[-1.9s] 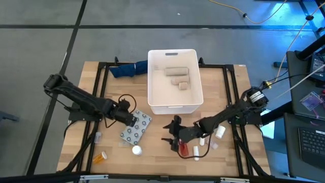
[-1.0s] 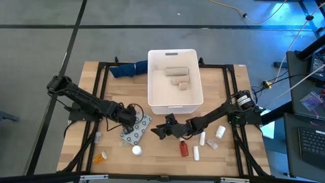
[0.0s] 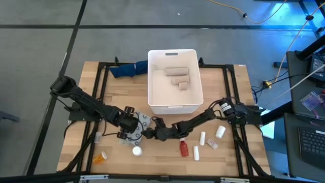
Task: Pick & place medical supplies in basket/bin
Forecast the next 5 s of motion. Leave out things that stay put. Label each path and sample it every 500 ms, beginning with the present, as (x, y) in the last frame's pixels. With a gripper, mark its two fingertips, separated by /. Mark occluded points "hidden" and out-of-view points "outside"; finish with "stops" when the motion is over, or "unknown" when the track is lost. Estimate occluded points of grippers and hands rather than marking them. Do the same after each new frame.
grey patterned box: (136, 129) (137, 132) (138, 134) (138, 134) (137, 132) (140, 122) (149, 101) (159, 79) (169, 70) (175, 84) (178, 94)
small clear vial: (125, 143) (125, 145) (122, 148) (118, 152) (115, 155) (114, 156) stops
robot's left gripper: (132, 122)/(130, 128) (131, 127)/(130, 131) (136, 130)/(135, 134) (136, 129)/(135, 133) (136, 124)/(135, 128) (137, 112)/(136, 117) (119, 103)/(115, 108) (114, 97)/(111, 103) (123, 85)/(123, 90) (126, 83)/(127, 87) (126, 82)/(127, 87)
robot's right gripper: (141, 133)/(147, 133) (141, 135)/(148, 135) (140, 135)/(146, 133) (141, 135)/(144, 134) (139, 134)/(142, 132) (134, 131)/(136, 129) (125, 111)/(127, 107) (150, 80)/(152, 76) (179, 73)/(179, 69) (182, 82)/(181, 79) (183, 96)/(181, 92)

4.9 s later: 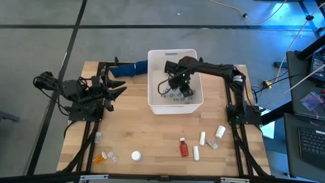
grey patterned box: (178, 93) (177, 97) (176, 99) stops
robot's left gripper: (126, 82)/(127, 87) (126, 81)/(127, 86) (126, 82)/(127, 86) (126, 82)/(128, 87) (125, 81)/(126, 85) (125, 81)/(126, 85) (127, 87)/(128, 92) (127, 90)/(128, 94) (128, 91)/(129, 96) (128, 92)/(130, 99) (130, 94)/(132, 102)
robot's right gripper: (182, 93)/(181, 89) (181, 102)/(179, 99) (178, 103)/(175, 98) (178, 103)/(173, 95) (177, 99)/(172, 89) (164, 88)/(164, 74) (168, 105)/(170, 91) (179, 138)/(179, 121) (177, 162)/(176, 144) (183, 154)/(179, 137) (181, 135)/(183, 120)

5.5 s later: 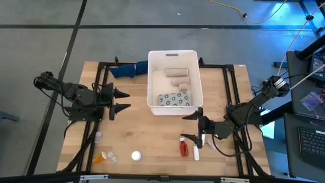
white pill bottle: (136, 156) (136, 156) (136, 156) hidden hidden hidden hidden hidden hidden hidden (152, 133)
robot's left gripper: (130, 96)/(131, 105) (133, 96)/(135, 108) (141, 117)/(139, 131) (140, 142)/(136, 156) (138, 147)/(134, 160) (138, 147)/(135, 160) (140, 144)/(137, 157) (139, 145)/(137, 158) (138, 146)/(137, 157) (138, 148)/(137, 156) (144, 134)/(144, 142)

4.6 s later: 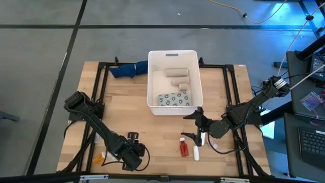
white pill bottle: hidden (152, 133) (162, 77) (160, 76) hidden hidden hidden hidden hidden hidden (161, 81)
robot's left gripper: (138, 148)/(137, 155) (148, 127)/(148, 135) (155, 72)/(158, 78) (158, 70)/(160, 76) (161, 72)/(162, 78) (160, 76)/(161, 82) (160, 75)/(161, 81) (160, 74)/(162, 82) (162, 61)/(165, 70) (161, 66)/(163, 75) (157, 93)/(157, 106)
robot's right gripper: (181, 133)/(183, 118) (181, 133)/(183, 118) (177, 122)/(181, 109) (175, 114)/(181, 102) (175, 114)/(181, 102) (175, 114)/(181, 102) (175, 115)/(180, 103) (175, 116)/(180, 104) (180, 117)/(183, 106) (183, 132)/(187, 124) (180, 141)/(187, 135)

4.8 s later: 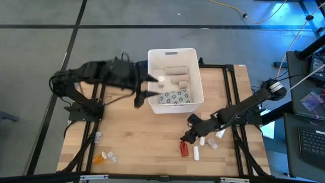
robot's left gripper: (158, 81)/(159, 93) (154, 111)/(154, 125) (144, 140)/(141, 154) (145, 144)/(141, 158) (147, 141)/(143, 155) stops
robot's right gripper: (180, 139)/(187, 133) (178, 143)/(185, 136) (175, 144)/(182, 138) (178, 141)/(187, 136) (178, 141)/(186, 136) (179, 141)/(188, 136) (182, 139)/(188, 136) (184, 139)/(188, 137) (179, 134)/(180, 129) (178, 145)/(177, 139) (185, 149)/(182, 139)

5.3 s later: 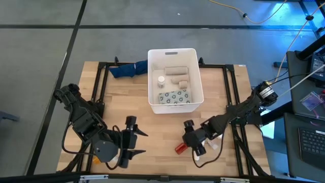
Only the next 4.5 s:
red bottle with white cap: (183, 147) (181, 147) (179, 147) (177, 146) (166, 137) (164, 139) (163, 139) (160, 135) (157, 131) (155, 134)
robot's left gripper: (148, 136)/(146, 150) (148, 134)/(147, 148) (149, 132)/(148, 146) (149, 133)/(148, 147) (151, 132)/(150, 146) (156, 126)/(154, 140) (155, 125)/(153, 139) (150, 128)/(149, 142) (151, 127)/(150, 141) (151, 126)/(151, 136)
robot's right gripper: (187, 145)/(184, 136) (189, 146)/(186, 138) (189, 146)/(187, 140) (184, 147)/(183, 143) (173, 140)/(172, 135) (174, 142)/(172, 137) (173, 141)/(171, 136) (170, 137)/(169, 132) (167, 137)/(165, 132) (166, 137)/(164, 132)

